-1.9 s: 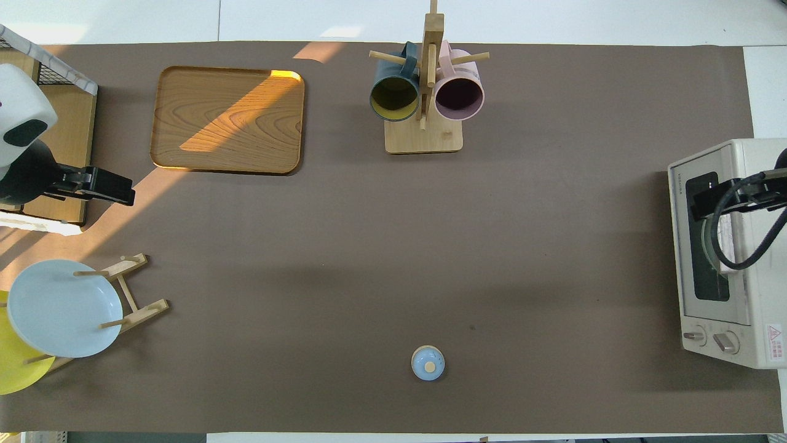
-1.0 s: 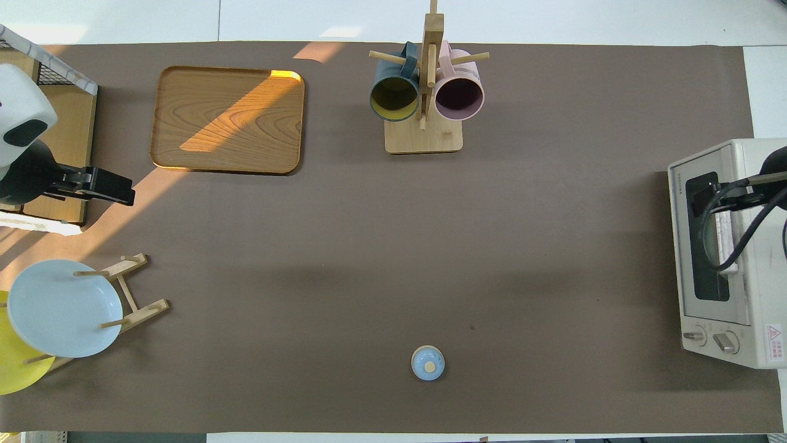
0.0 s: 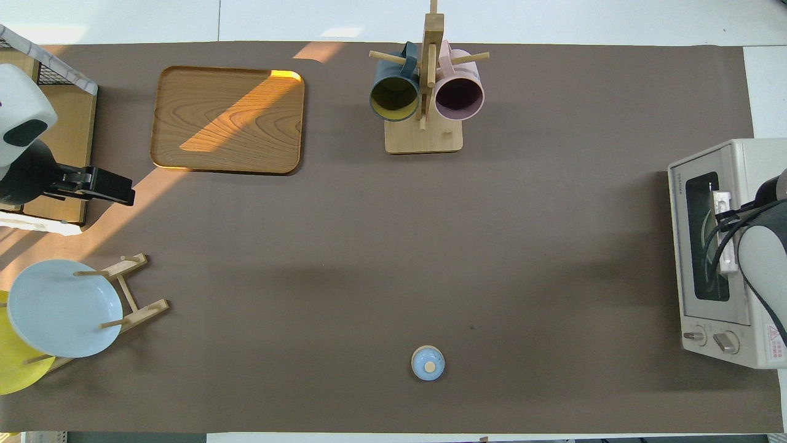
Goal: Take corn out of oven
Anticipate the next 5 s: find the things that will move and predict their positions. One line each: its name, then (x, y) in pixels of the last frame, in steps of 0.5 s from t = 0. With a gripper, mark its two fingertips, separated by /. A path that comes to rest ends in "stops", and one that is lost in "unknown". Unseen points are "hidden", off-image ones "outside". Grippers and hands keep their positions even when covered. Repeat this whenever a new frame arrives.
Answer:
toaster oven door with glass window: (710, 234) (706, 234) (686, 236) (659, 239) (640, 242) stops
pale green plate: hidden hidden hidden hidden hidden hidden hidden (701, 239) (697, 232) hidden (493, 250)
yellow corn cob: hidden hidden hidden hidden hidden hidden hidden (694, 236) (692, 232) hidden (509, 250)
robot's right gripper: (732, 221)/(732, 221) (728, 225)/(728, 225) (702, 225)/(701, 225) (616, 230)/(615, 230) (589, 234)/(589, 234) (593, 234)/(589, 234) (645, 237)/(625, 237) (663, 243)/(642, 245) (658, 245)/(654, 245) (581, 234)/(580, 235) (485, 247)/(484, 247)

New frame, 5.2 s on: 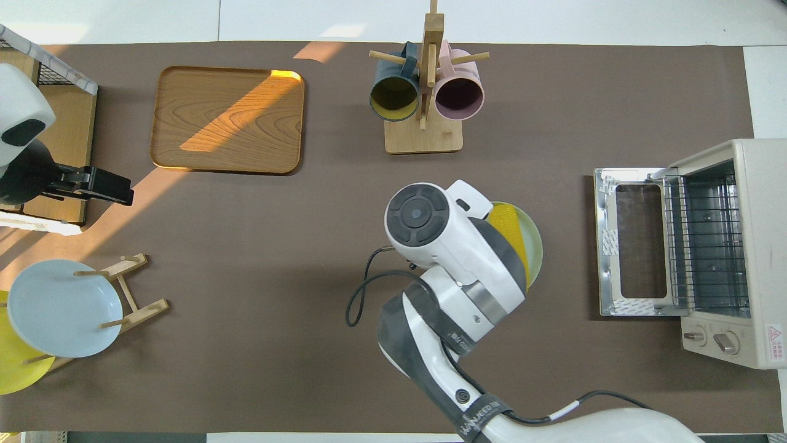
toaster oven door with glass window: (638, 242) (638, 242) (638, 242) (638, 242) (638, 242) (639, 242) (656, 239) (702, 234) (707, 234) stops
pale green plate: (493, 250) (466, 256) hidden (465, 257) stops
yellow corn cob: (509, 250) (478, 259) (473, 258) (473, 258) (473, 258) (473, 258) (473, 258) (473, 258) (473, 258) (472, 258) (466, 248)
robot's left gripper: (125, 195)/(60, 191) (123, 195)/(58, 191) (125, 195)/(60, 191) (217, 218)/(154, 212) (336, 247)/(277, 248) (421, 263)/(367, 267) (469, 271)/(418, 274) (504, 269)/(457, 271) (499, 264)/(454, 265) (496, 266)/(453, 267) (487, 259)/(462, 260)
robot's right gripper: (451, 257)/(450, 257) (423, 253)/(416, 253) (476, 220)/(458, 220) (544, 233)/(543, 233) (587, 242)/(587, 242) (592, 239)/(591, 239) (615, 235)/(615, 235) (719, 225)/(719, 225) (768, 217)/(740, 223) (767, 204)/(700, 219) (770, 211)/(703, 224)

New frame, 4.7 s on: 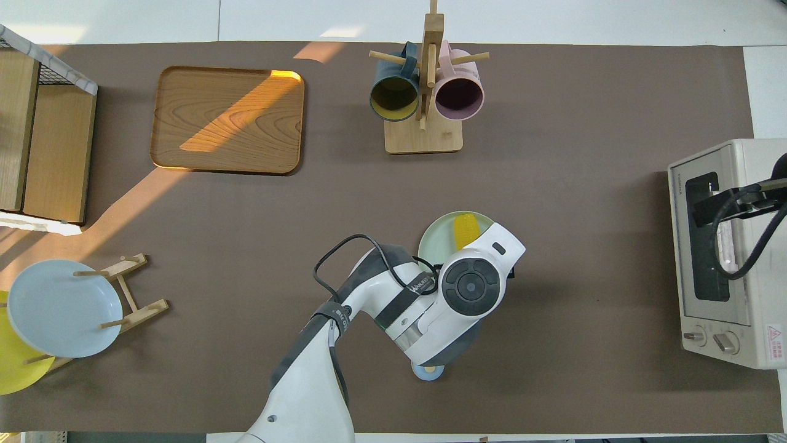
yellow corn cob: (471, 258) (462, 241) (361, 188) (251, 132) (224, 98) (229, 100) (231, 102) stops
robot's left gripper: (490, 264)/(460, 265) (480, 249)/(454, 251) (377, 192)/(350, 194) (265, 140)/(239, 143) (239, 107)/(215, 109) (242, 107)/(219, 108) (245, 108)/(212, 107) (221, 96)/(176, 95) (161, 105)/(106, 107) (99, 158)/(31, 160) (111, 211)/(44, 212)

